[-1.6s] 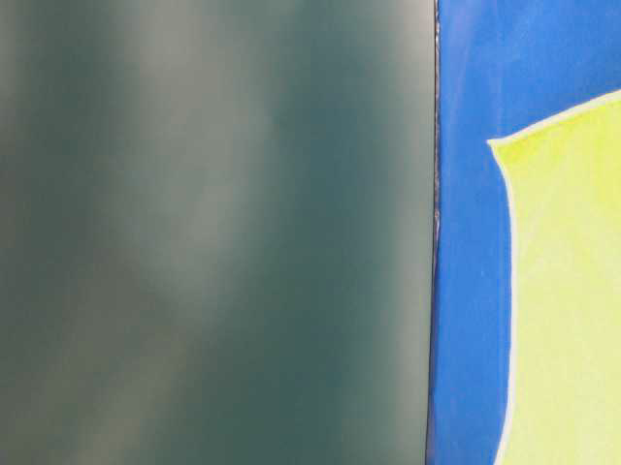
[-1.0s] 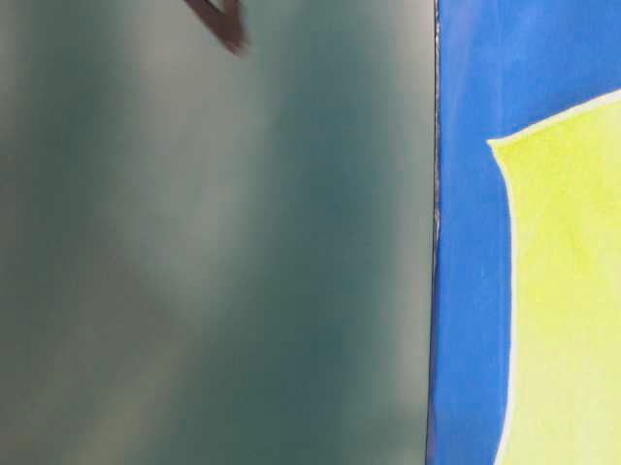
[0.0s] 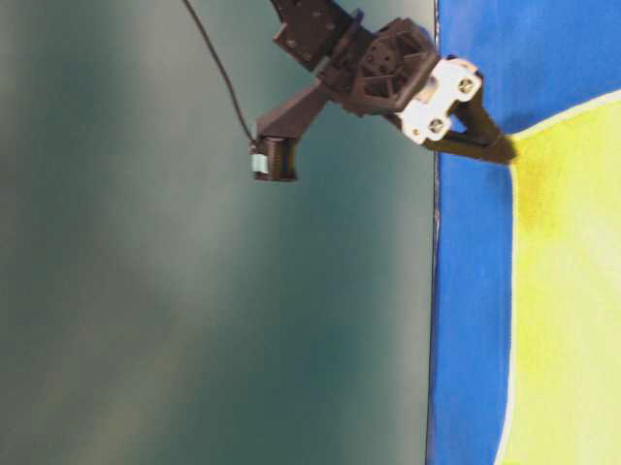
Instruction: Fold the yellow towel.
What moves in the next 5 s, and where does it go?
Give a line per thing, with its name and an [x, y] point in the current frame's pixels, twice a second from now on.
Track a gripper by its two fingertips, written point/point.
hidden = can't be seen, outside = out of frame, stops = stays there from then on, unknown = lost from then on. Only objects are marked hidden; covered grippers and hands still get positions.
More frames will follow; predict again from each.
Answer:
yellow towel: [569, 283] [570, 284] [571, 285] [558, 282] [561, 273] [598, 248] [609, 225] [613, 203] [616, 184] [616, 184] [618, 238]
right gripper: [512, 161]/[508, 153] [520, 160]/[517, 154] [528, 160]/[526, 155] [478, 162]/[477, 157] [490, 155]/[489, 150] [596, 100]/[596, 96] [619, 85]/[619, 81] [619, 83]/[619, 78] [616, 88]/[614, 84] [585, 124]/[576, 131] [602, 130]/[597, 137]

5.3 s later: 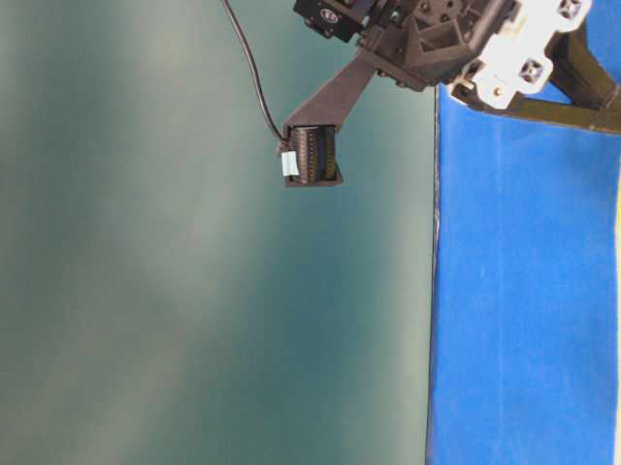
yellow towel: [619, 281] [619, 291] [556, 268] [509, 275] [497, 247] [494, 209] [491, 170] [468, 45] [535, 31] [549, 127] [551, 162]
right gripper: [619, 128]/[619, 134] [619, 129]/[619, 126] [485, 116]/[483, 111] [402, 107]/[401, 102] [361, 129]/[360, 124] [333, 161]/[332, 156] [305, 192]/[303, 187] outside [376, 108]/[374, 105] [379, 193]/[378, 188] [387, 215]/[385, 212]
left gripper: outside outside outside outside outside outside [414, 141]/[405, 134] [388, 24]/[379, 22] [484, 0]/[472, 0] [594, 140]/[584, 135] [619, 196]/[605, 179]

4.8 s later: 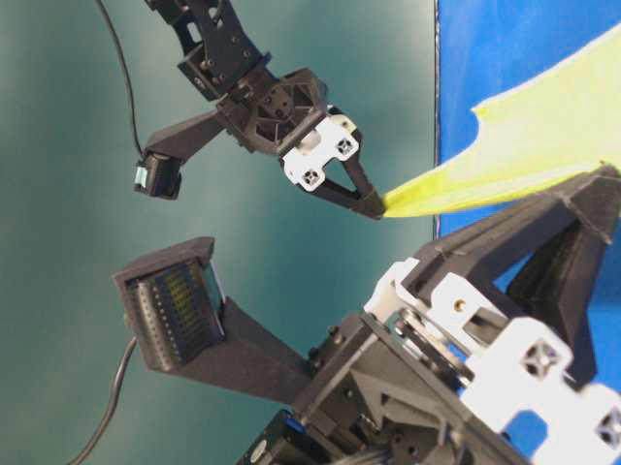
yellow towel: [548, 153] [554, 175] [555, 180] [555, 182] [555, 184] [555, 184] [555, 184] [556, 183] [559, 182] [555, 182] [539, 185]
right gripper: [382, 217]/[382, 211] [394, 211]/[389, 214] [375, 162]/[369, 165] [347, 100]/[341, 103] [319, 38]/[313, 40] [372, 69]/[366, 72] [449, 123]/[443, 126] [492, 125]/[487, 126] [499, 123]/[496, 118] [495, 130]/[494, 124] [461, 122]/[460, 116]
left gripper: [618, 173]/[608, 168] [619, 226]/[601, 194] [538, 296]/[520, 268] [432, 370]/[418, 355] [327, 444]/[317, 442] [355, 384]/[347, 381] [428, 292]/[421, 286] [486, 278]/[479, 272] [500, 275]/[495, 270] [495, 275]/[490, 270] [462, 282]/[456, 277]

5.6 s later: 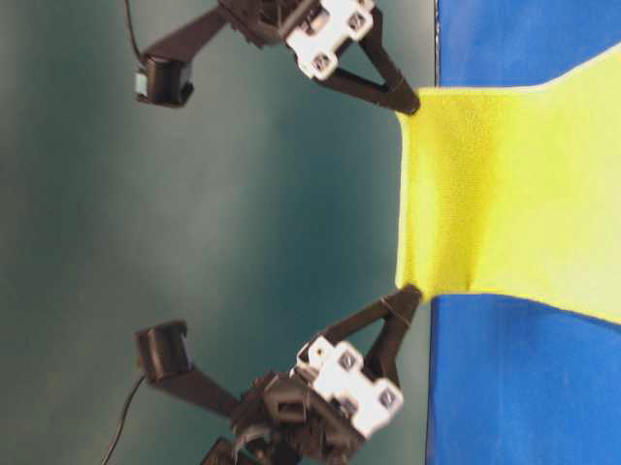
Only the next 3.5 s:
yellow towel: [518, 190] [555, 186] [576, 190] [584, 192] stops
right gripper: [416, 111]/[415, 106] [495, 78]/[494, 72] [586, 68]/[585, 63] [619, 59]/[619, 63] [560, 36]/[553, 48] outside outside outside
left gripper: [418, 292]/[411, 287] [532, 325]/[524, 319] [596, 334]/[594, 326] [619, 343]/[619, 325] [563, 366]/[538, 339] outside outside outside

